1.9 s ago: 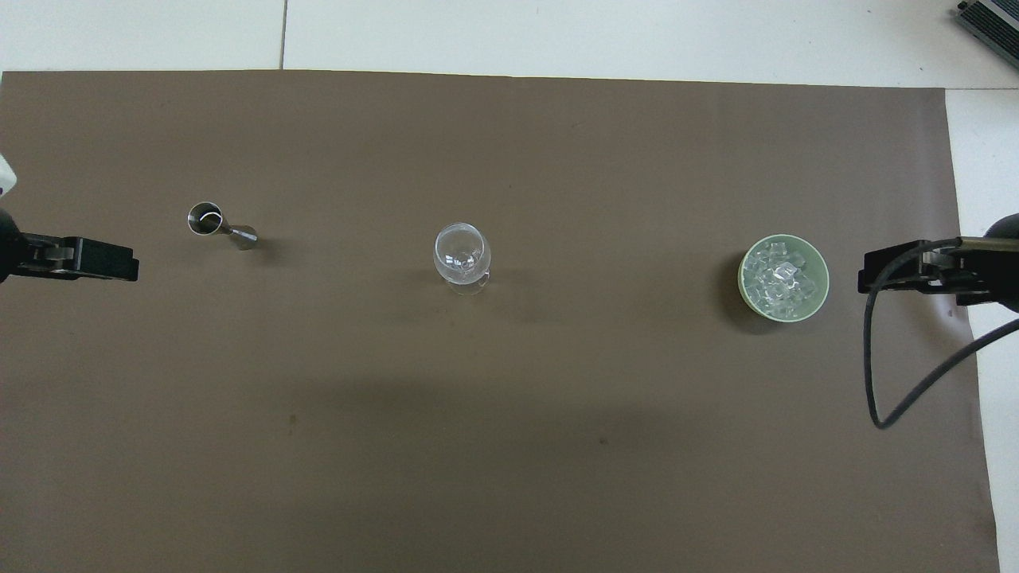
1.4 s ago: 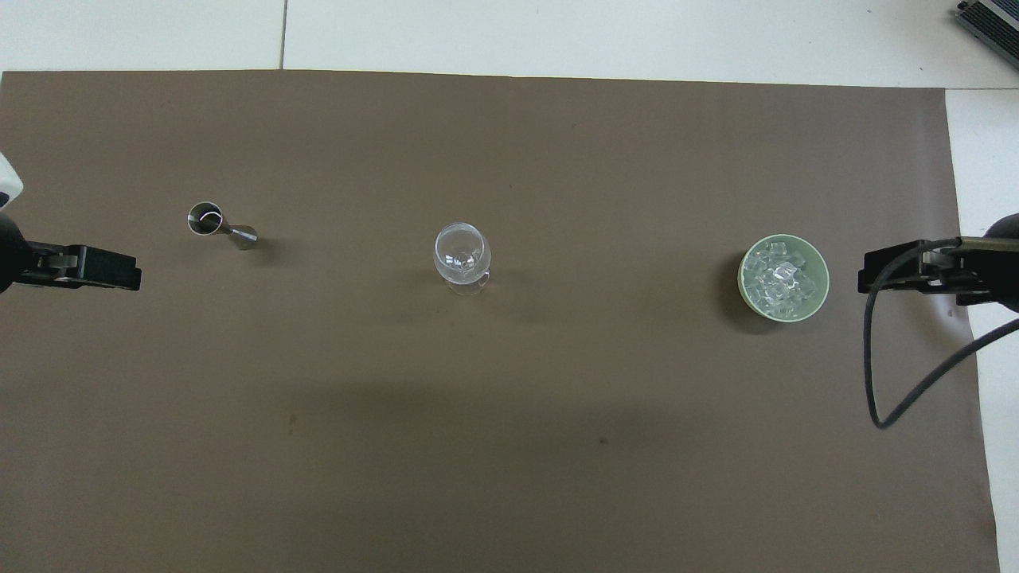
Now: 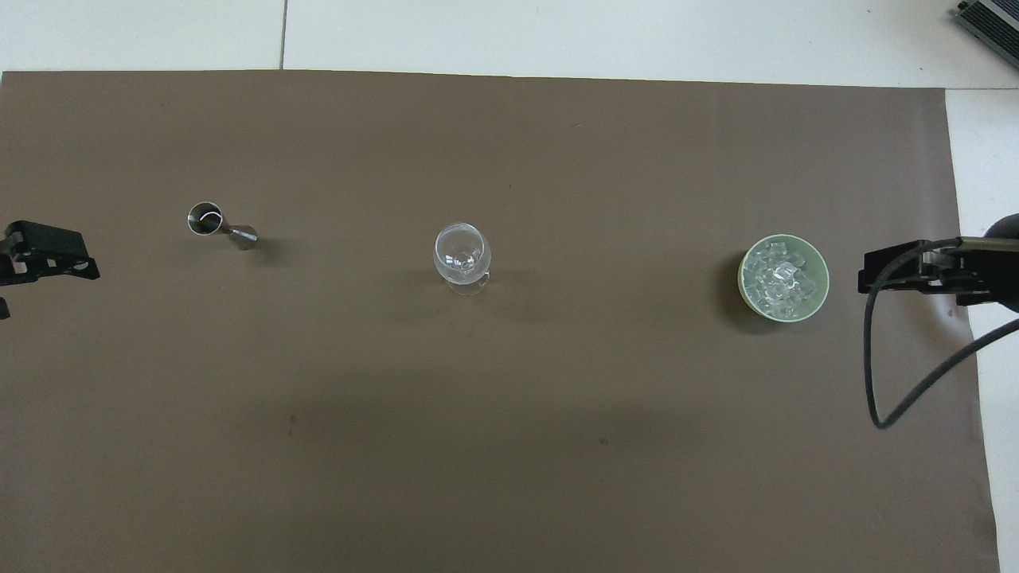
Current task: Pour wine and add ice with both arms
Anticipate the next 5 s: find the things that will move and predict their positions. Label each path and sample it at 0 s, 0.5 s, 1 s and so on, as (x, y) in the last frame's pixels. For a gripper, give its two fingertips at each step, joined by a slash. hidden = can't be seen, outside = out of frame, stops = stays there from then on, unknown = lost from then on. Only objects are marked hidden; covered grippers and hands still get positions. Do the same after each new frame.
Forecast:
robot's left gripper: (87, 269)/(3, 306) (87, 255)/(42, 327) (87, 250)/(69, 332) (86, 241)/(81, 324) (59, 233)/(73, 317) (79, 225)/(100, 302) (110, 210)/(136, 277) (113, 219)/(149, 273) (140, 237)/(173, 285) (167, 243)/(199, 287) (188, 236)/(221, 278)

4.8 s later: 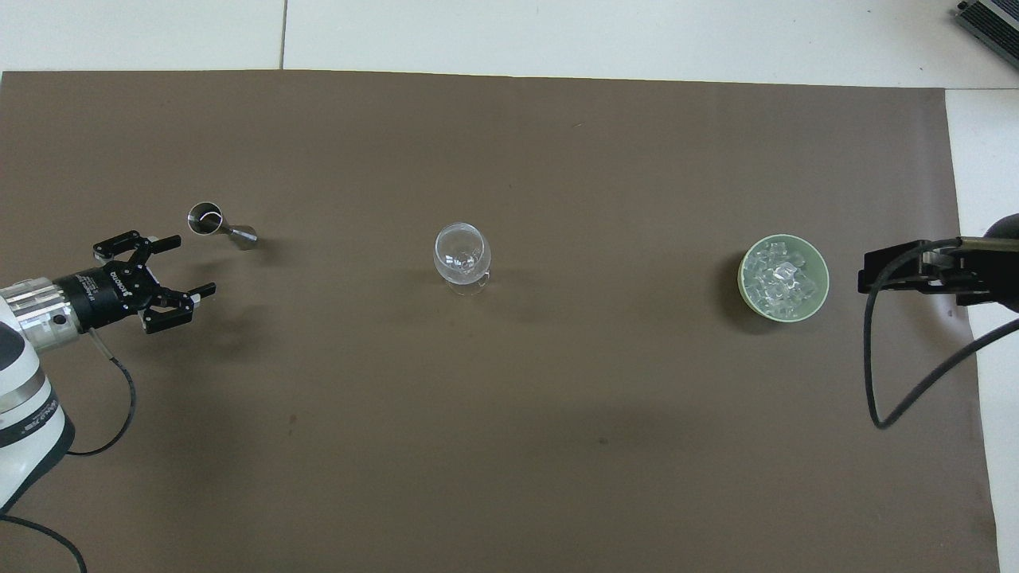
robot's left gripper: (179, 240)/(211, 283) (206, 229)/(240, 271) (212, 229)/(247, 269) (209, 226)/(246, 264) (215, 224)/(251, 259) (219, 225)/(251, 255) (217, 223)/(249, 251) (214, 218)/(246, 245) (218, 217)/(247, 242) (224, 219)/(246, 238) (230, 222)/(240, 231)

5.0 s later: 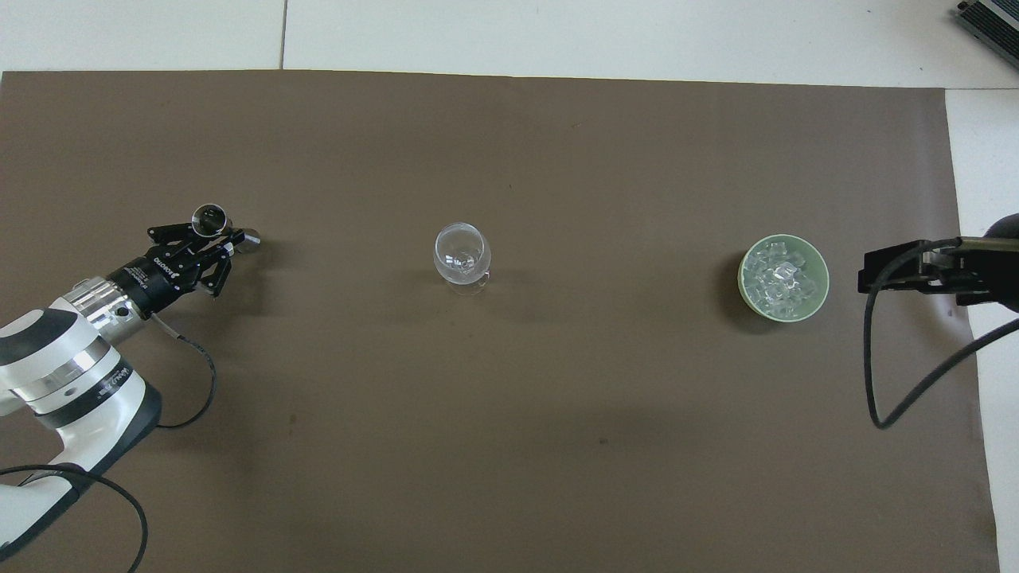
steel jigger: (226, 229) (223, 228) (215, 212) (239, 198) (272, 194) (313, 194) (351, 191) (390, 189) (413, 188) (426, 189) (434, 191)
robot's left gripper: (230, 222)/(239, 230) (227, 221)/(237, 230) (220, 207)/(230, 215) (246, 189)/(257, 199) (281, 188)/(291, 199) (320, 188)/(329, 199) (352, 182)/(362, 194) (390, 180)/(400, 192) (413, 178)/(423, 191) (424, 178)/(434, 191) (429, 179)/(438, 193)

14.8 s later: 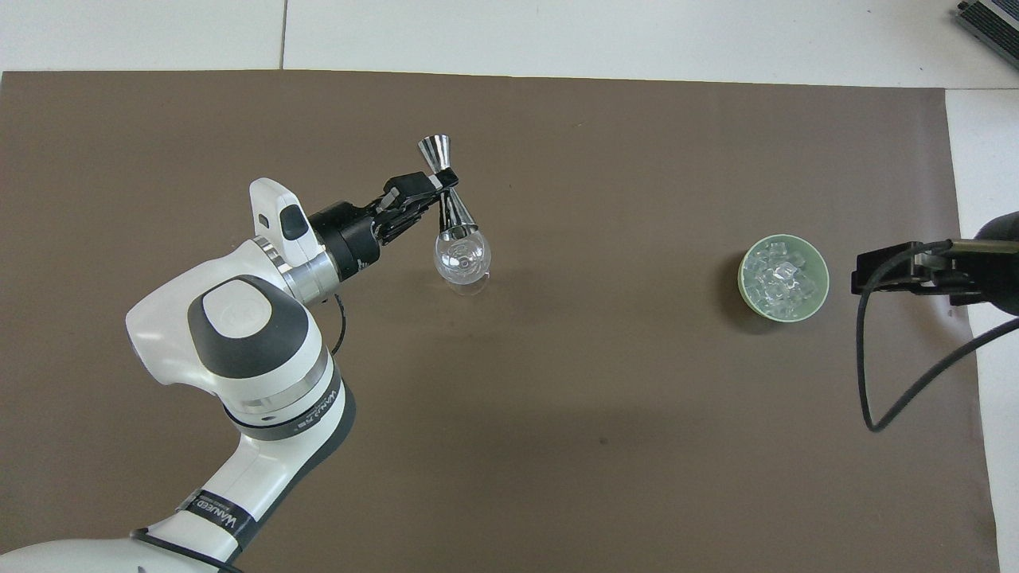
steel jigger: (447, 188) (447, 188) (444, 185) (441, 183) (428, 176) (405, 165) (380, 169) (350, 182) (298, 197) (230, 227) (189, 251)
robot's left gripper: (450, 171)/(446, 179) (450, 171)/(446, 179) (447, 169)/(443, 177) (441, 167)/(439, 178) (424, 155)/(427, 169) (400, 142)/(407, 158) (376, 149)/(386, 165) (351, 168)/(362, 183) (301, 182)/(312, 197) (235, 216)/(243, 232) (195, 243)/(202, 257)
robot's right gripper: (951, 293)/(859, 282) (951, 293)/(859, 282) (951, 293)/(859, 282) (951, 293)/(859, 282) (951, 293)/(859, 282) (954, 293)/(861, 282) (959, 293)/(867, 281) (960, 264)/(873, 249) (897, 249)/(822, 237) (858, 248)/(793, 237) (813, 263)/(762, 254)

